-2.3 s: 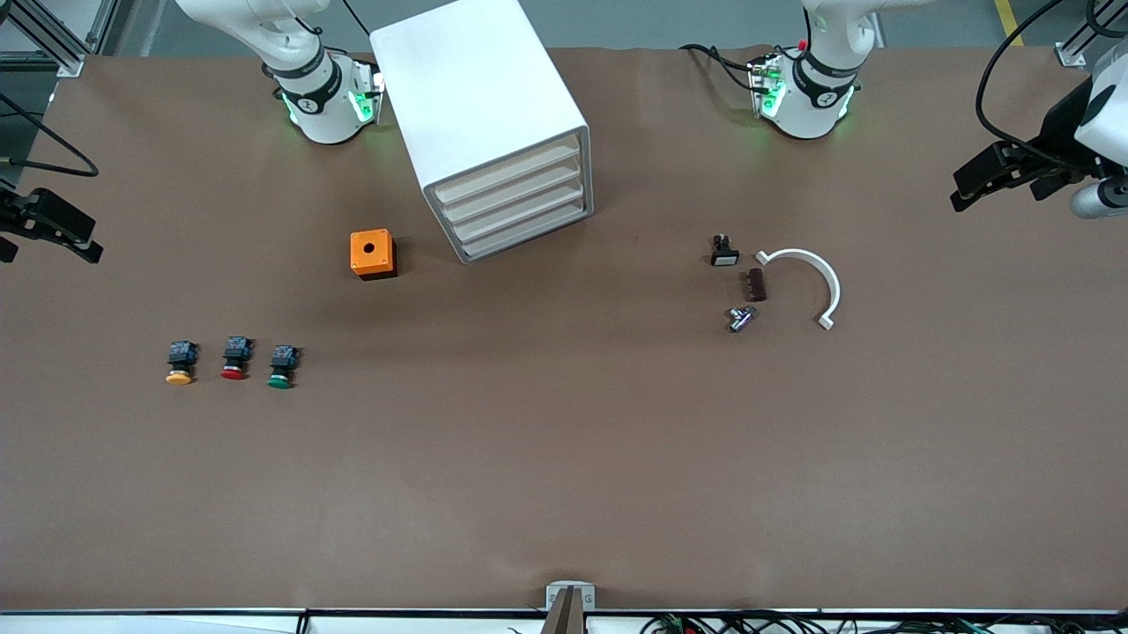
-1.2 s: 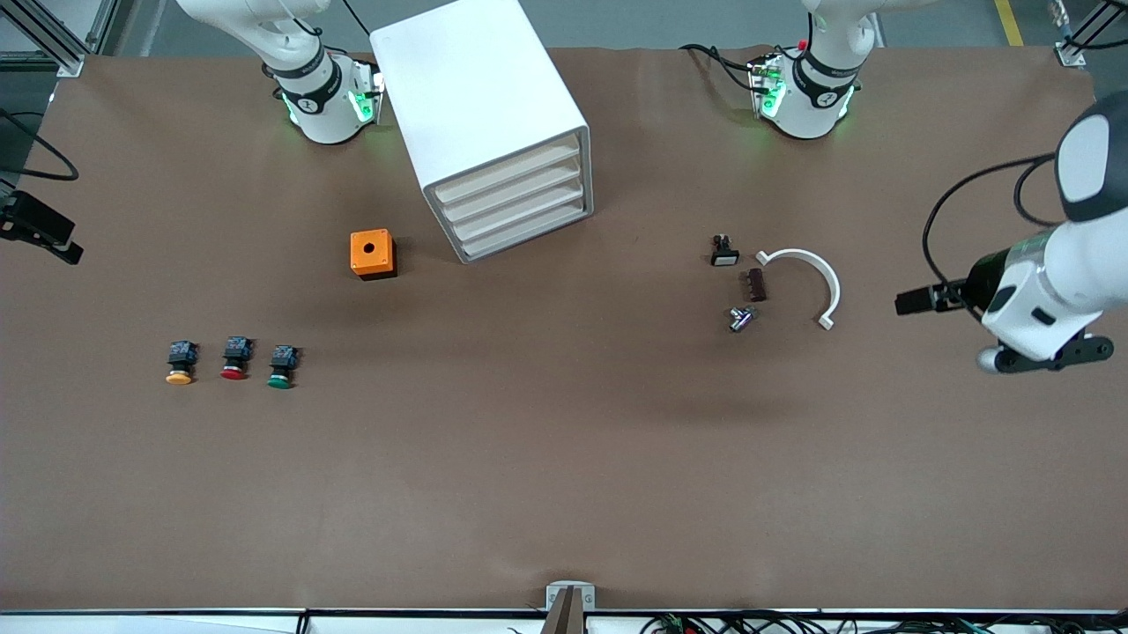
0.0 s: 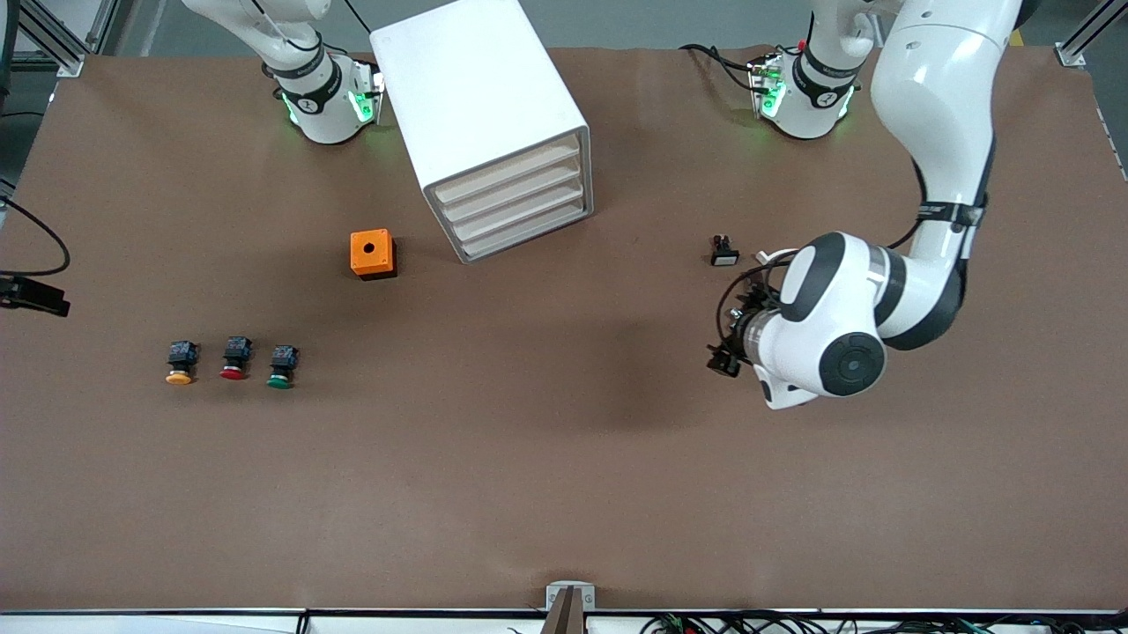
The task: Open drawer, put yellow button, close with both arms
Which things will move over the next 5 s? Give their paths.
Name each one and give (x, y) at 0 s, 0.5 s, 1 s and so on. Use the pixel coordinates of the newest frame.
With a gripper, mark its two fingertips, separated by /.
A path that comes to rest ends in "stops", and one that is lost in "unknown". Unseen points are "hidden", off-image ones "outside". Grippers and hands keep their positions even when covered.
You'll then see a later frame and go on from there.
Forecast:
yellow push button: (180, 363) (180, 363) (180, 363) (180, 363) (180, 363) (180, 363) (183, 358) (206, 321) (229, 285) (272, 248) (384, 213)
white cabinet drawer: (490, 120) (490, 120) (490, 120) (490, 120) (490, 120) (490, 120) (492, 123) (503, 147) (515, 171) (523, 192) (520, 197)
robot's left gripper: (712, 343)/(737, 297) (625, 302)/(631, 254) (564, 259)/(557, 216) (529, 210)/(521, 179) (522, 186)/(516, 162) (520, 178)/(515, 160) (513, 169)/(512, 163) (519, 179)/(518, 173) (542, 217)/(541, 212) (552, 237)/(551, 231) (568, 268)/(564, 241)
robot's right gripper: outside/(63, 310) (60, 351)/(118, 352) (116, 368)/(165, 367) (140, 366)/(185, 363) (155, 358)/(199, 356) (169, 358)/(188, 357) (169, 355)/(188, 354) (157, 329)/(177, 330) (181, 277)/(202, 282) (259, 235)/(282, 245) (387, 193)/(407, 208)

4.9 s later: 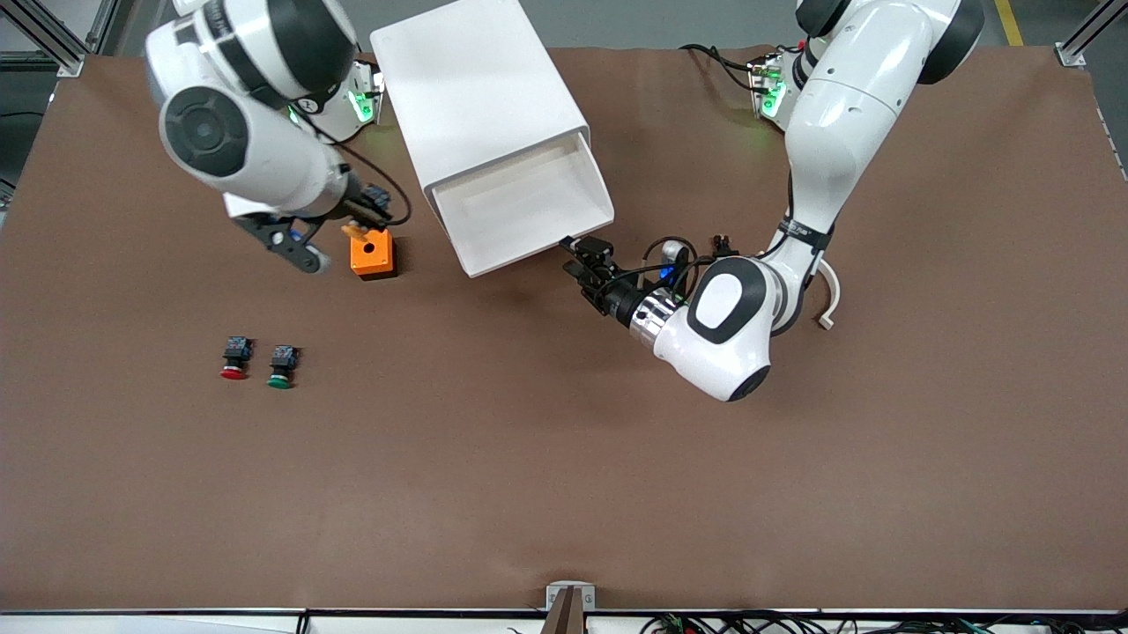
yellow push button: (365, 213) (465, 211) (513, 222) (522, 226) (522, 227) (524, 225) (524, 225) (524, 225) (515, 205) (501, 175) (499, 169)
white cabinet drawer: (520, 197) (520, 197) (520, 197) (520, 197) (520, 197) (520, 197) (520, 197) (520, 197) (512, 180) (497, 139) (491, 122)
robot's left gripper: (565, 261)/(562, 239) (611, 319)/(608, 275) (662, 349)/(664, 301) (683, 355)/(697, 303) (699, 360)/(721, 310) (662, 361)/(702, 324) (591, 337)/(637, 310) (548, 299)/(596, 278) (514, 258)/(562, 239) (499, 228)/(544, 209) (491, 214)/(535, 195)
robot's right gripper: (362, 199)/(383, 213) (465, 196)/(481, 214) (518, 209)/(530, 228) (523, 208)/(534, 227) (520, 204)/(536, 233) (494, 188)/(520, 236) (383, 172)/(424, 218) (259, 168)/(317, 196) (137, 172)/(202, 184) (64, 181)/(130, 184) (28, 219)/(100, 219)

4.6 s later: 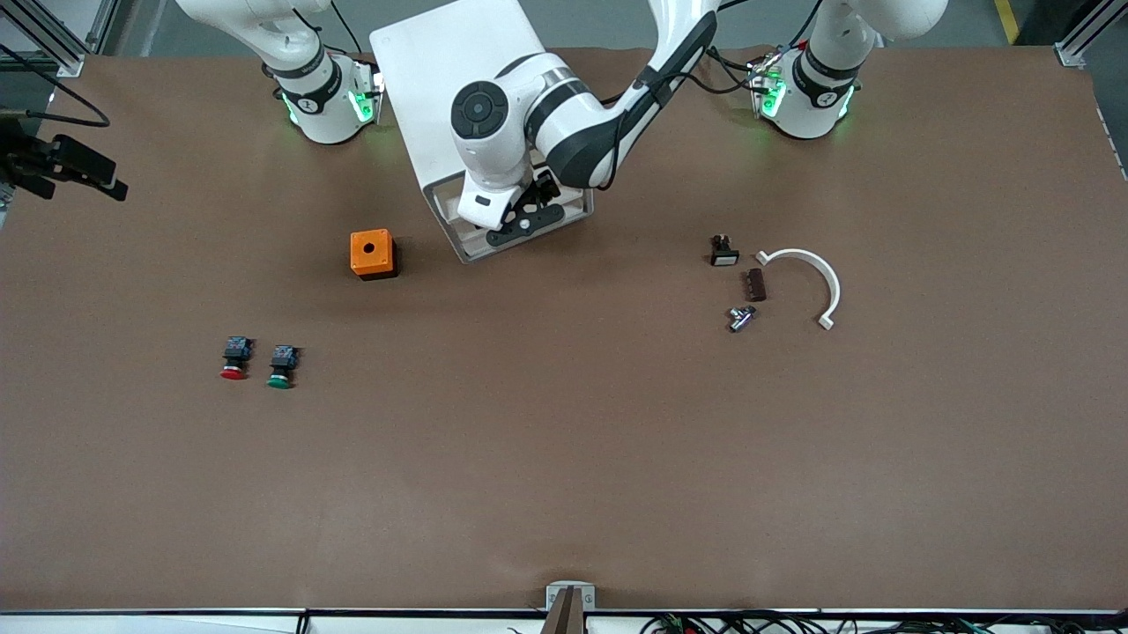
robot's left gripper: (496, 223)/(541, 203) (490, 212)/(534, 193) (489, 209)/(533, 191) (517, 250)/(563, 227) (614, 332)/(660, 302) (713, 369)/(760, 331) (830, 347)/(888, 319) (913, 300)/(980, 283) (933, 257)/(1003, 246) (945, 244)/(1016, 235) (944, 235)/(1017, 228)
robot's right gripper: (57, 191)/(124, 193) (23, 228)/(96, 228) (11, 240)/(87, 239) outside/(76, 234) (13, 230)/(90, 232) (26, 233)/(102, 235) (27, 233)/(103, 236) (28, 234)/(104, 236) (28, 234)/(104, 236) stops

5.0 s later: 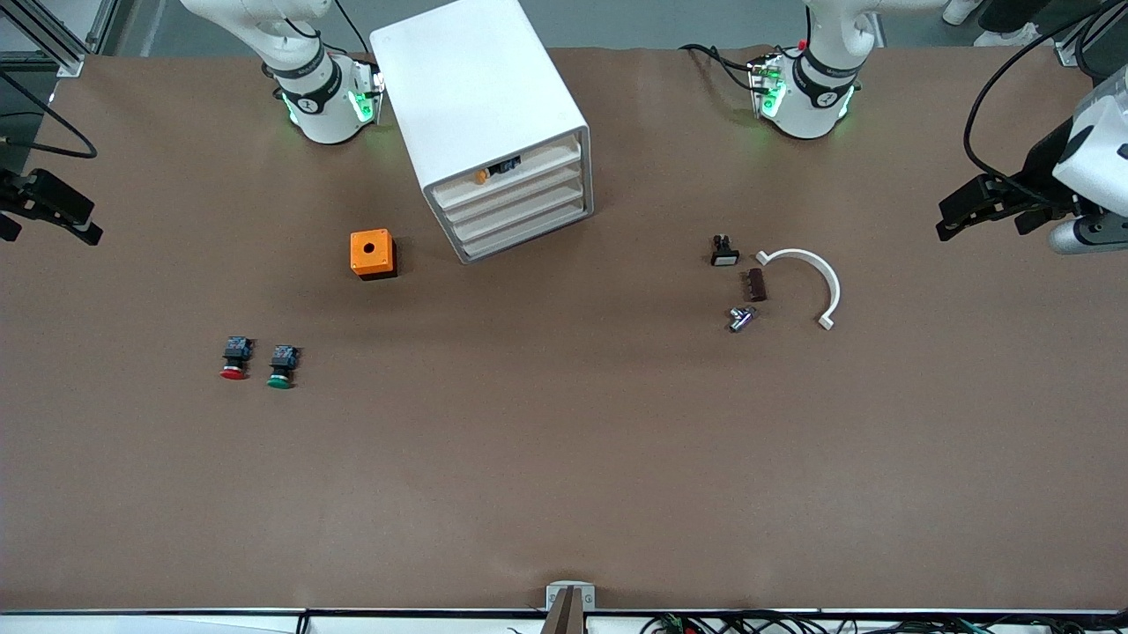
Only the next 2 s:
robot's left gripper: (943, 235)/(1016, 227) (938, 231)/(1012, 225) (946, 220)/(1020, 213) (945, 216)/(1018, 208) (952, 215)/(1029, 208)
robot's right gripper: (20, 235)/(95, 238) (30, 238)/(105, 241) (51, 246)/(126, 246) stops

